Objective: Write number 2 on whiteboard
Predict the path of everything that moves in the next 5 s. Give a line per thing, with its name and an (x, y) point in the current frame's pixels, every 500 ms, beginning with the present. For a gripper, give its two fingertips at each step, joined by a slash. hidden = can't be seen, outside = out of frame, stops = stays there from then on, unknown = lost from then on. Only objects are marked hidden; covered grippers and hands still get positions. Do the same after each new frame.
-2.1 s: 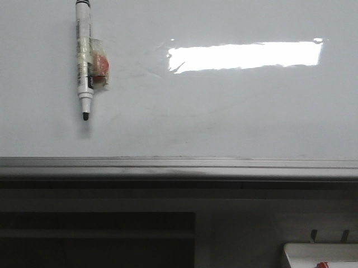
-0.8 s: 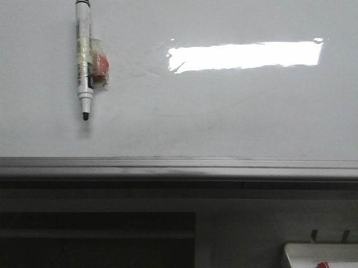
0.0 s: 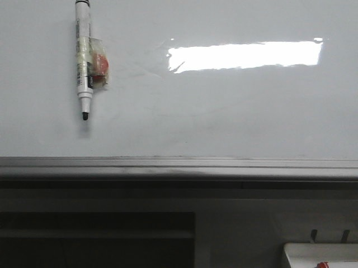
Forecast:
white marker with taped red magnet: (87, 61) (87, 61) (87, 61) (87, 61) (96, 60) (109, 50) (120, 39) (121, 41) (120, 45) (120, 36) (122, 0)
left gripper: outside outside outside (100, 55)/(64, 44) (108, 85)/(79, 68) (109, 95)/(92, 74) (106, 97)/(97, 73) (105, 103)/(96, 76) (103, 106)/(94, 80) (101, 108)/(92, 82) outside

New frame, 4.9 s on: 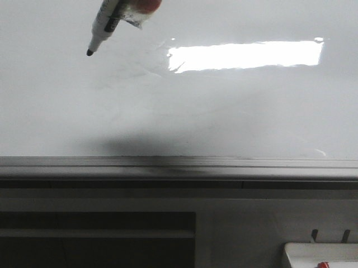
white marker with taped red magnet: (122, 0) (122, 0) (128, 0) (158, 13) (170, 4) (163, 8) (165, 4) (169, 22) (160, 66) (217, 67) (174, 75)
right gripper: outside outside outside outside outside outside outside outside (158, 35)/(175, 32) (220, 34)/(238, 32) (170, 36)/(193, 33)

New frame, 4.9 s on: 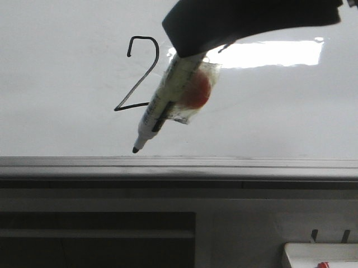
white marker with taped red magnet: (180, 79) (150, 57) (130, 38) (129, 30) (97, 39) (48, 76) (41, 83) (40, 83) stops
left gripper: outside (103, 131)/(86, 81) (116, 127)/(96, 87) (114, 115)/(95, 83) (95, 107)/(74, 89) (57, 123)/(30, 73) (57, 127)/(34, 73) (69, 116)/(42, 66) (56, 89)/(26, 78) outside outside
right gripper: (176, 42)/(199, 40) (147, 12)/(171, 7) outside outside outside outside outside outside outside outside outside

